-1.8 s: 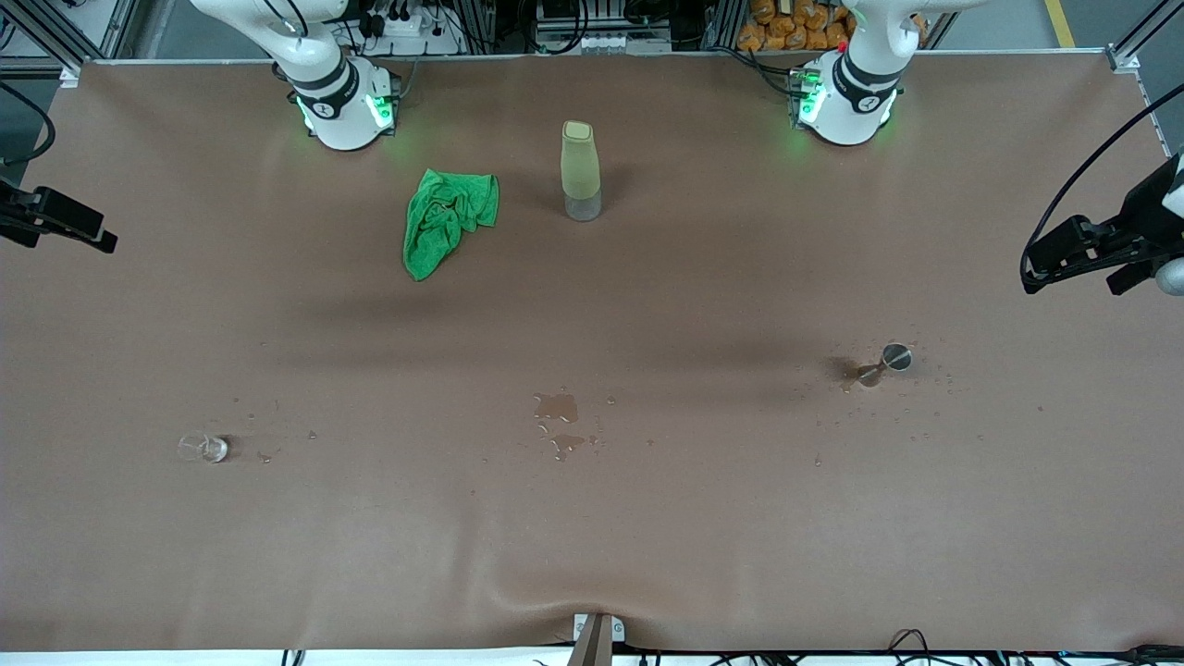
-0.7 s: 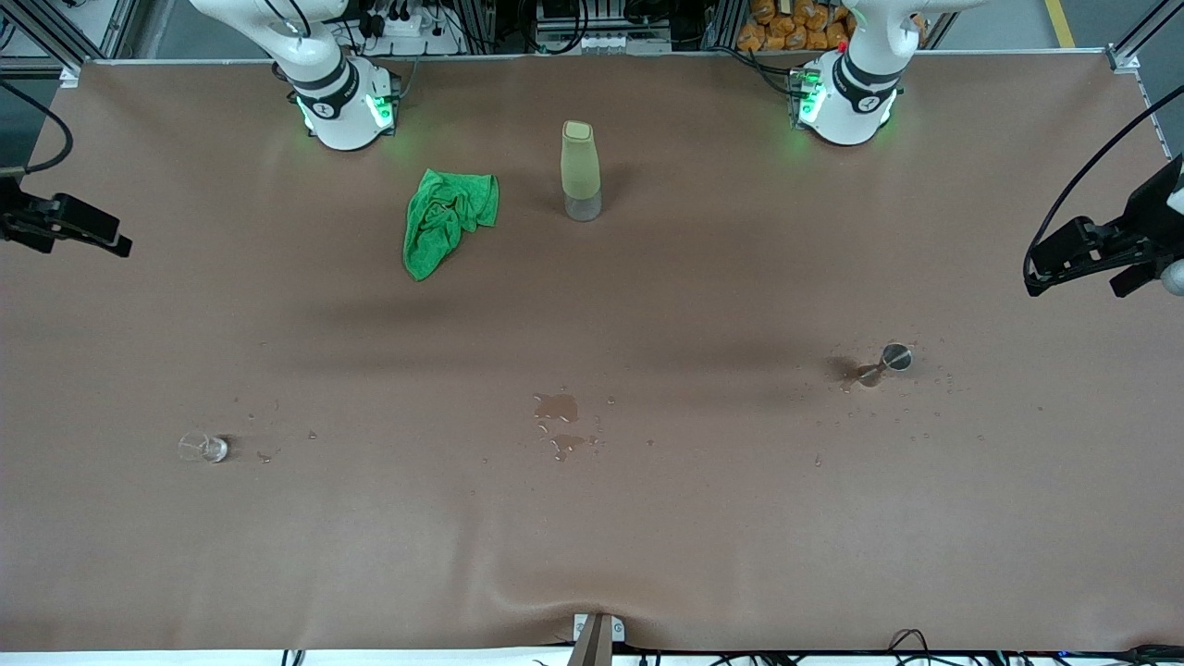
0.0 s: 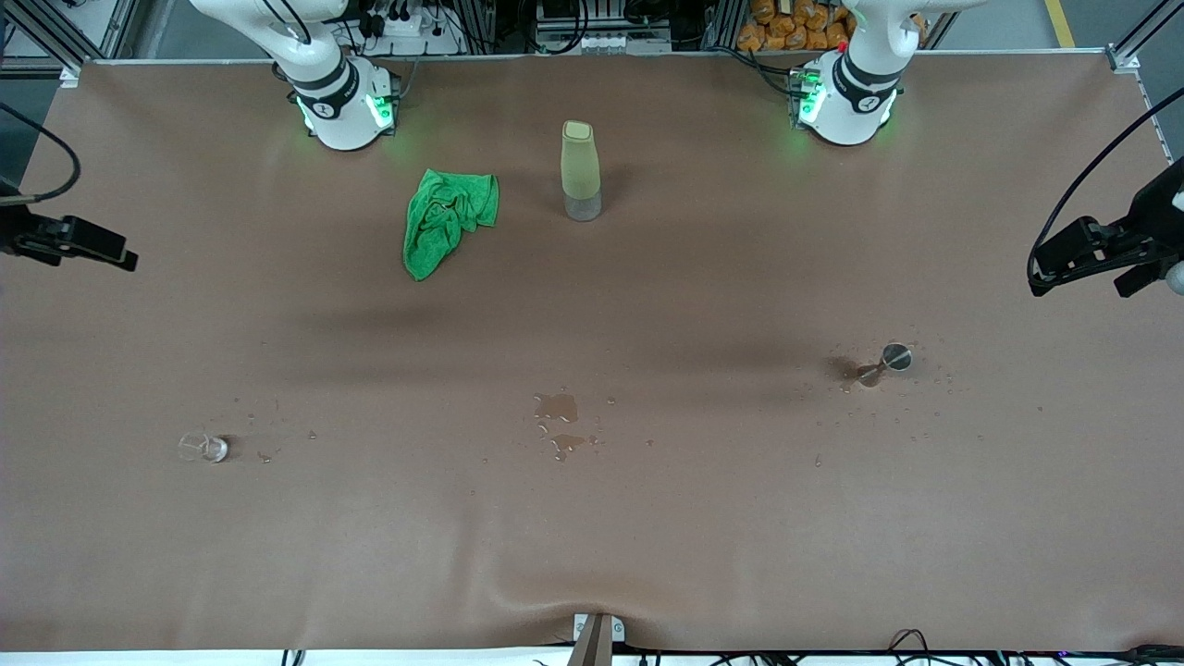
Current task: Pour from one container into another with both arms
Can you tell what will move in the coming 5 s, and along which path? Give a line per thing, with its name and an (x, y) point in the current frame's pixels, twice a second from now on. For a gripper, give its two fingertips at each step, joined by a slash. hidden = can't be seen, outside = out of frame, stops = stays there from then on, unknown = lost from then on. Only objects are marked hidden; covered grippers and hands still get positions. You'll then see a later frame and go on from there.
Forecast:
robot's left gripper: (1036, 291)/(1114, 290) (1039, 283)/(1123, 298) (1052, 275)/(1137, 311) (1070, 271)/(1142, 326) (1071, 285)/(1127, 347) (1049, 292)/(1089, 354) (1018, 293)/(1046, 349) (980, 303)/(1003, 354) (939, 318)/(959, 367) (910, 335)/(929, 383) (883, 346)/(902, 393)
robot's right gripper: (64, 259)/(134, 264) outside/(41, 286) outside/(12, 310) (13, 390)/(54, 344) (23, 401)/(67, 352) (78, 408)/(115, 362) (78, 411)/(115, 363) (78, 410)/(115, 363) (109, 409)/(142, 363) (96, 432)/(141, 389) (126, 436)/(167, 396)

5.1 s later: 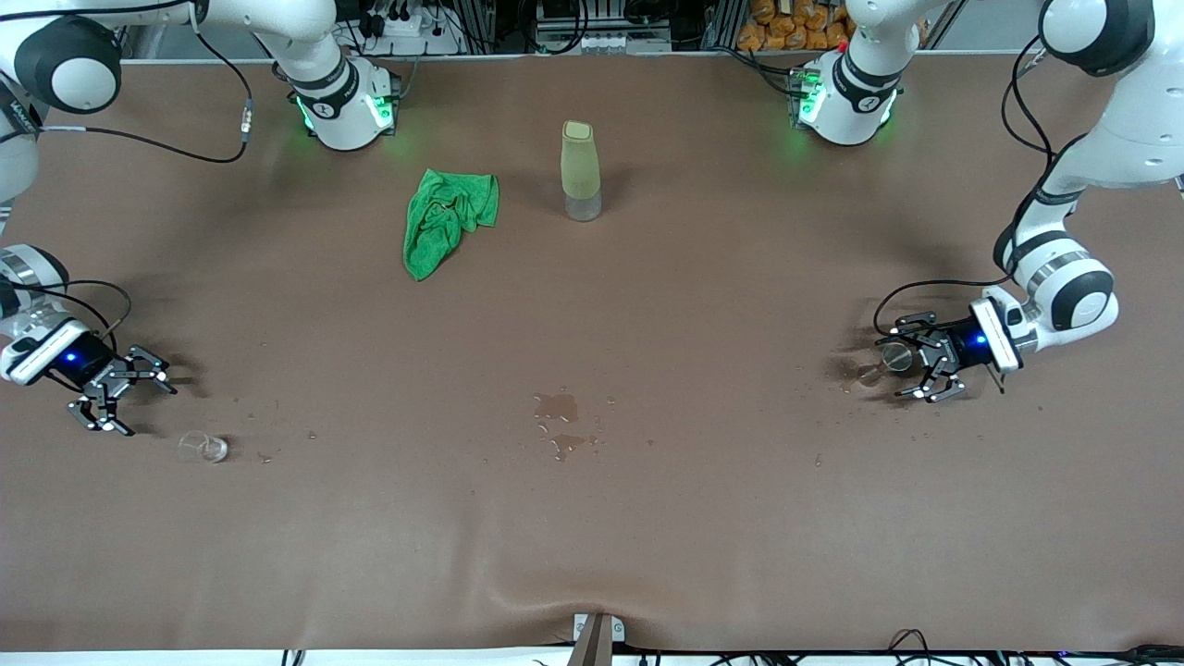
small clear glass: (204, 448) (204, 448) (204, 448) (204, 448) (204, 448) (204, 448) (206, 449) (209, 451) (206, 454) (220, 474) (256, 492)
metal jigger: (884, 364) (884, 364) (884, 364) (884, 364) (884, 364) (887, 370) (891, 377) (889, 390) (868, 401) (813, 403) (732, 397)
robot's left gripper: (878, 347)/(897, 394) (871, 350)/(890, 397) (871, 350)/(890, 397) (869, 356)/(883, 393) (870, 364)/(879, 387) (872, 372)/(876, 382) (877, 376)/(881, 387) (873, 391)/(877, 402) (850, 402)/(855, 413) (797, 406)/(801, 418) (711, 398)/(715, 410)
robot's right gripper: (132, 435)/(172, 396) (157, 443)/(195, 404) (179, 456)/(216, 417) (181, 468)/(220, 430) (183, 474)/(223, 436) (193, 482)/(232, 444) (202, 487)/(242, 450) (216, 486)/(240, 464) (223, 482)/(230, 476) (236, 503)/(243, 496) (283, 525)/(289, 516)

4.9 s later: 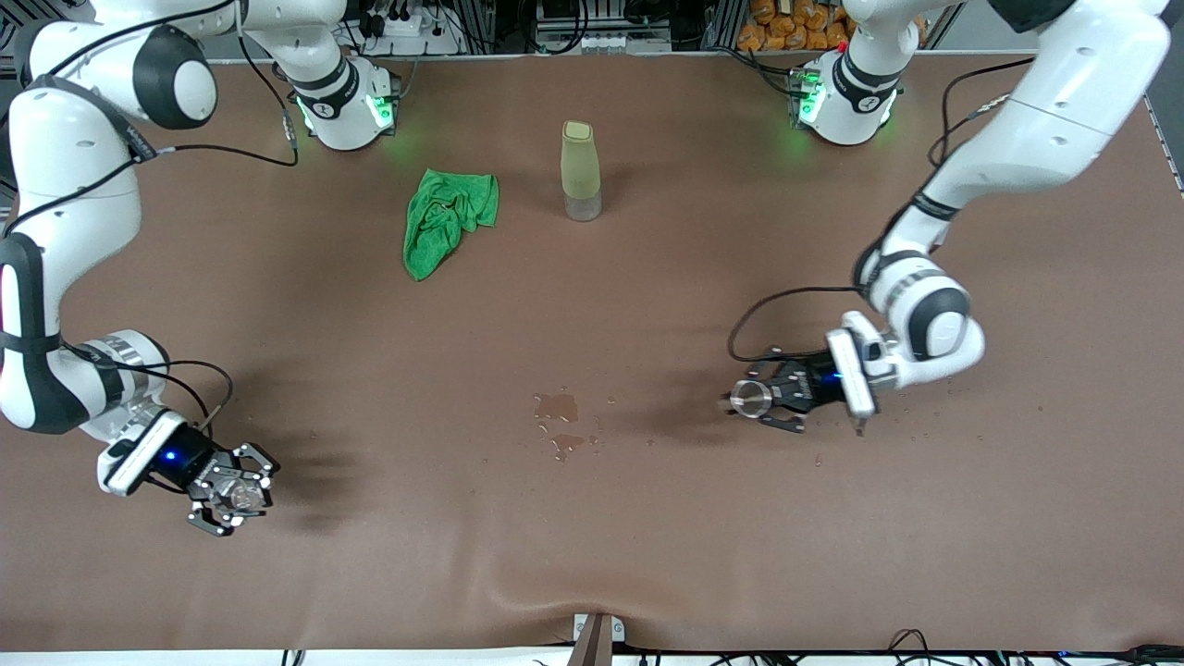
small clear glass: (246, 492) (340, 493) (428, 460) (501, 403) (518, 353) (539, 340) (556, 323) (561, 313) stops
metal jigger: (742, 400) (646, 376) (576, 350) (557, 355) (583, 387) (568, 380) stops
robot's left gripper: (722, 400)/(726, 412) (630, 378)/(634, 390) (563, 350)/(567, 362) (550, 358)/(555, 369) (574, 390)/(580, 402) (561, 381)/(567, 393) (551, 385)/(557, 396) stops
robot's right gripper: (276, 524)/(282, 515) (380, 517)/(385, 506) (479, 476)/(481, 464) (561, 417)/(562, 404) (577, 363)/(578, 351) (596, 347)/(597, 335) (626, 319)/(627, 308) (621, 306)/(622, 295) (618, 308)/(619, 298) (622, 304)/(623, 295) (626, 298)/(626, 290)

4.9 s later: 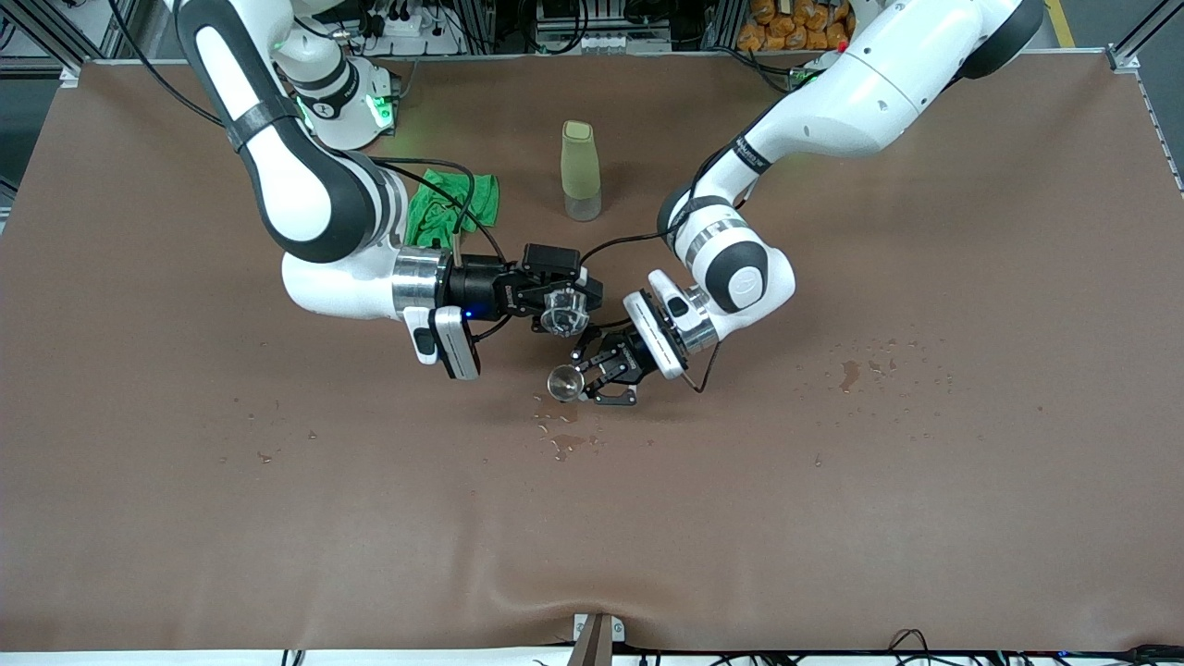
small clear glass: (564, 311) (560, 314) (557, 317) (557, 318) (557, 320) (558, 321) (560, 322) (560, 324) (559, 327) (553, 332) (471, 379)
metal jigger: (566, 385) (570, 389) (573, 392) (570, 389) (568, 387) (568, 387) (568, 387) (572, 390) (577, 396) (586, 402) (640, 411)
robot's left gripper: (555, 390)/(562, 401) (557, 391)/(563, 403) (564, 397)/(570, 408) (557, 391)/(564, 403) (558, 391)/(564, 403) (558, 391)/(564, 403) (559, 394)/(565, 405) (557, 392)/(563, 404) (556, 391)/(562, 402) (574, 407)/(581, 419) (621, 431)/(628, 442)
robot's right gripper: (626, 298)/(626, 291) (626, 296)/(626, 289) (620, 301)/(620, 294) (620, 307)/(619, 301) (622, 303)/(621, 298) (622, 305)/(620, 301) (623, 304)/(621, 301) (623, 306)/(621, 303) (622, 312)/(620, 310) (621, 315)/(619, 314) (588, 336)/(588, 331)

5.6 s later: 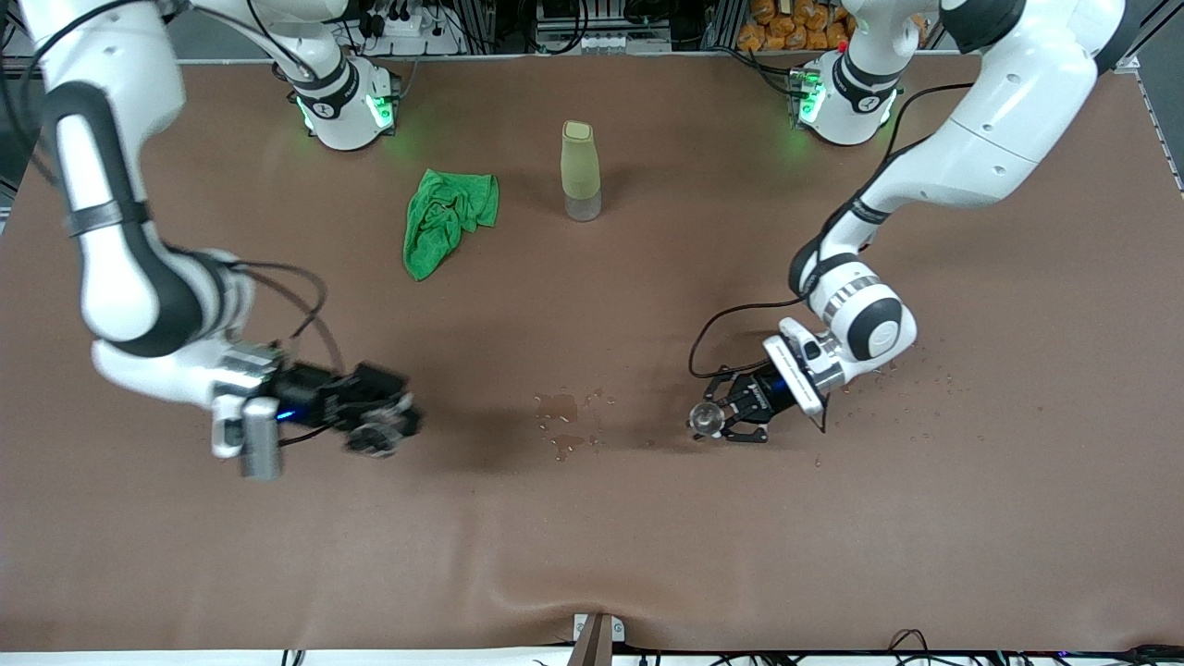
small clear glass: (376, 433) (241, 460) (159, 482) (157, 495) (162, 488) (163, 477) stops
metal jigger: (703, 422) (760, 413) (812, 400) (854, 383) (861, 370) stops
robot's left gripper: (687, 428)/(693, 439) (742, 420)/(747, 431) (802, 406)/(807, 417) (840, 385)/(845, 396) (846, 372)/(850, 383) (849, 366)/(852, 376) (850, 365)/(854, 378) (852, 348)/(867, 394) (874, 346)/(891, 394) (918, 346)/(937, 393) (995, 343)/(1012, 389)
robot's right gripper: (436, 433)/(438, 426) (261, 485)/(265, 477) (184, 509)/(190, 502) (178, 529)/(186, 523) (169, 519)/(177, 514) (181, 504)/(189, 498) (176, 509)/(201, 488) (124, 524)/(171, 486) (87, 526)/(133, 485) (75, 527)/(119, 487) (35, 522)/(85, 483)

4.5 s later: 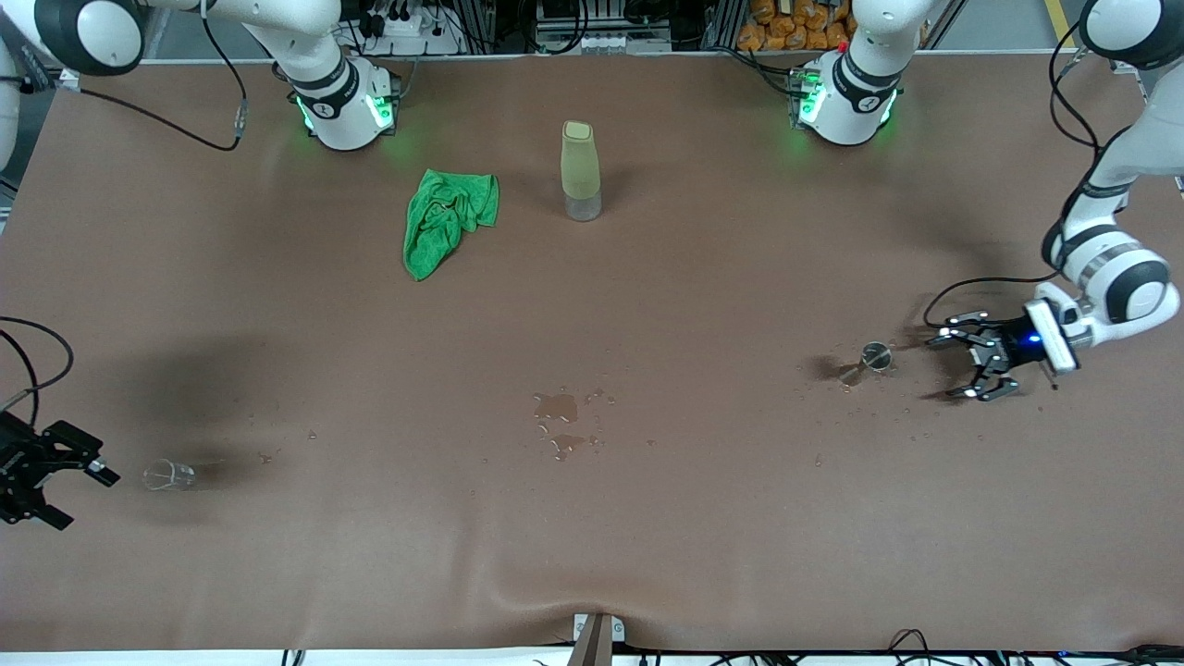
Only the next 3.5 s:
robot's left gripper: (925, 346)/(945, 393) (1005, 342)/(1022, 387) (1070, 333)/(1105, 366) (1054, 334)/(1107, 348) (1043, 314)/(1106, 322) (1022, 304)/(1094, 313) (1016, 299)/(1091, 309) (998, 296)/(1074, 304)
robot's right gripper: (71, 528)/(116, 488) (32, 521)/(83, 483) (40, 491)/(95, 455) (74, 414)/(126, 378) (76, 335)/(135, 303) (29, 245)/(104, 231) (9, 222)/(85, 223) (22, 221)/(98, 221)

